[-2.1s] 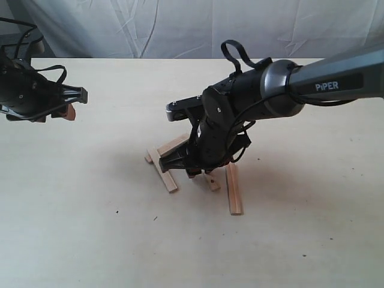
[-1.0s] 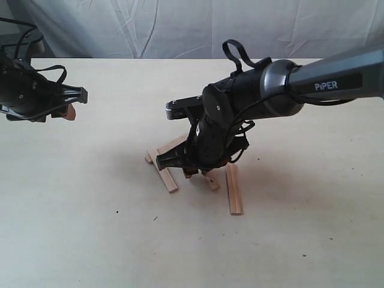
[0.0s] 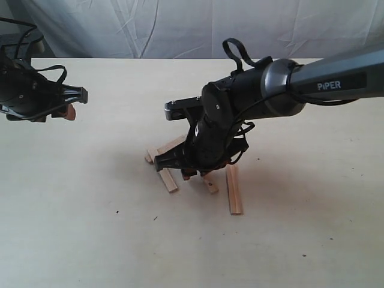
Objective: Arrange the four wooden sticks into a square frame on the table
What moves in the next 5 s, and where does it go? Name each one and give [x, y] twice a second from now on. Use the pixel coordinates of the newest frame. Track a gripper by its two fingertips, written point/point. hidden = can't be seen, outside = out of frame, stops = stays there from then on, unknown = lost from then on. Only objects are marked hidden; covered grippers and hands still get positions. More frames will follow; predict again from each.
flat wooden stick: [163, 170] [163, 170] [163, 170] [163, 170] [163, 170] [161, 170] [156, 169] [152, 171] stops
flat wooden stick: [169, 148] [169, 148] [169, 148] [169, 148] [169, 148] [168, 147] [162, 145] [159, 149] stops
wooden stick with dark dots: [203, 172] [203, 172] [203, 174] [204, 173] [206, 165] [197, 142] [192, 148] [188, 152] stops
grooved wooden stick: [234, 188] [234, 188] [234, 188] [234, 188] [234, 188] [234, 188] [234, 188] [234, 188] [225, 182] [210, 171] [195, 160]
robot's right gripper: [181, 177]/[200, 173] [184, 181]/[202, 177] [186, 172]/[205, 167] [199, 179]/[217, 174] [201, 179]/[212, 176] [193, 148]/[202, 142] [190, 154]/[198, 148] [181, 151]/[202, 144] [221, 192]/[243, 185] [222, 173]/[233, 169] [196, 169]/[194, 158]

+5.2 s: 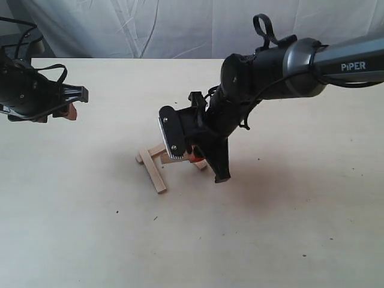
flat wooden stick: [152, 171] [150, 169] [147, 167] [148, 167] [149, 168] [150, 168] [151, 169] [145, 171] [135, 171] [128, 170] [127, 170]
flat wooden stick: [159, 149] [156, 147] [152, 145] [151, 145] [151, 146] [151, 146] [151, 146] [151, 148] [150, 151] stops
wooden stick with dark dots: [188, 152] [186, 150] [181, 146] [179, 144] [178, 143] [179, 142] [179, 141] [179, 148] [176, 157] [173, 163] [172, 163]
grooved wooden stick: [189, 155] [180, 170] [175, 167] [172, 166] [172, 166] [172, 165] [172, 164] [166, 170] [155, 176] [146, 179] [147, 180]
robot's left gripper: [49, 119]/[78, 116] [50, 117]/[79, 114] [50, 116]/[79, 114] [50, 116]/[79, 114] [50, 116]/[79, 114] [55, 118]/[83, 114] [92, 154]/[118, 151] [102, 162]/[126, 158] [88, 156]/[113, 151] [80, 173]/[106, 167] [93, 173]/[118, 167]
robot's right gripper: [192, 163]/[188, 152] [188, 176]/[182, 166] [176, 162]/[170, 151] [176, 168]/[171, 158] [175, 165]/[165, 144] [205, 115]/[205, 115] [200, 132]/[201, 132] [198, 154]/[198, 154] [184, 174]/[184, 174] [193, 184]/[193, 183] [180, 186]/[180, 186]

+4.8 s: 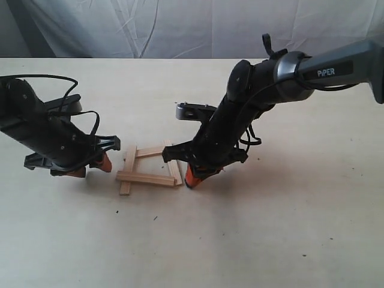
flat wooden stick: [128, 170] [125, 170] [125, 170] [125, 170] [125, 170] [123, 170] [121, 170] stops
wooden stick with dark dots: [173, 163] [170, 164] [170, 164] [170, 164] [170, 164] [167, 165] [165, 166] stops
grooved wooden stick: [146, 179] [148, 182] [148, 182] [148, 182] [148, 182] [147, 183] [146, 184] [145, 184] [145, 184] [142, 184] [139, 184]
robot's left gripper: [88, 174]/[114, 168] [99, 175]/[124, 171] [88, 164]/[113, 159] [79, 188]/[105, 181] [87, 189]/[113, 182] [90, 193]/[116, 188] [92, 192]/[118, 188] [74, 191]/[100, 185] [78, 192]/[104, 184] [81, 191]/[107, 184] [81, 191]/[107, 185]
robot's right gripper: [186, 187]/[186, 187] [179, 184]/[179, 184] [180, 178]/[180, 178] [183, 179]/[183, 179] [180, 171]/[180, 171] [176, 173]/[176, 173] [170, 174]/[171, 174] [188, 187]/[188, 187] [177, 192]/[178, 192] [171, 185]/[172, 185] [169, 180]/[169, 180]

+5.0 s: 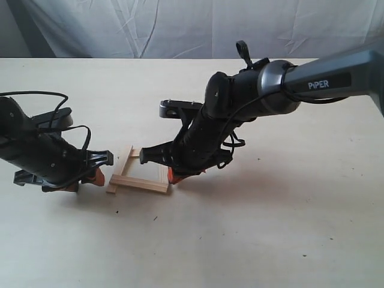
robot's left gripper: [81, 191]/[107, 185] [81, 195]/[107, 190] [68, 192]/[87, 192] [97, 197]/[97, 197] [103, 191]/[103, 191] [107, 192]/[107, 192] [108, 192]/[108, 192] [108, 193]/[108, 193] [92, 181]/[92, 181] [106, 144]/[106, 144] [125, 141]/[125, 141]
robot's right gripper: [169, 181]/[169, 181] [170, 167]/[170, 167] [172, 171]/[172, 171] [172, 171]/[172, 171] [172, 172]/[172, 172] [170, 172]/[170, 172] [166, 173]/[167, 173] [165, 173]/[166, 173] [167, 158]/[167, 158] [157, 174]/[157, 174] [154, 176]/[155, 176]

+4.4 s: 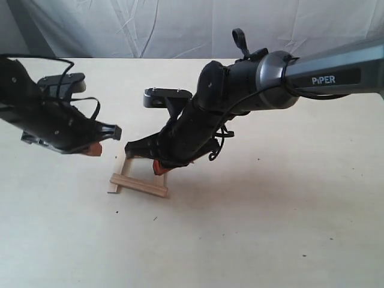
grooved wooden stick: [139, 185] [139, 185] [139, 185] [139, 185] [139, 185] [144, 184] [144, 184] [144, 184] [145, 187] [145, 187] [143, 178]
robot's left gripper: [102, 152]/[102, 152] [124, 140]/[124, 140] [126, 143]/[126, 143] [126, 144]/[126, 144] [126, 144]/[126, 144] [126, 150]/[126, 150] stops
robot's right gripper: [155, 172]/[155, 172] [158, 176]/[158, 176] [144, 168]/[144, 168] [126, 171]/[127, 171] [121, 166]/[121, 165] [113, 158]/[113, 158] [116, 172]/[124, 169] [134, 181]/[152, 169] [133, 193]/[147, 178] [132, 181]/[139, 171] [132, 186]/[132, 174]

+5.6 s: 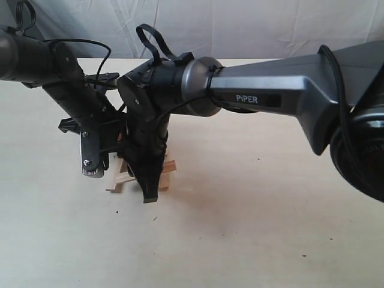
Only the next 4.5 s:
grooved wooden stick: [146, 172] [155, 178] [150, 193] [145, 192] [143, 189] [143, 187] [143, 185] stops
robot's left gripper: [125, 150]/[125, 150] [126, 150]/[126, 150] [127, 150]/[127, 150] [127, 150]/[127, 150] [127, 150]/[127, 150] [125, 149]/[125, 149] [125, 149]/[125, 149] [123, 140]/[123, 140] [81, 103]/[82, 103] [17, 101]/[18, 100]
robot's right gripper: [143, 184]/[141, 172] [149, 186]/[148, 174] [142, 206]/[144, 195] [134, 198]/[136, 187] [135, 196]/[137, 185] [133, 191]/[135, 180] [133, 193]/[135, 177] [140, 175]/[145, 159] [185, 136]/[186, 136] [278, 111]/[278, 111]

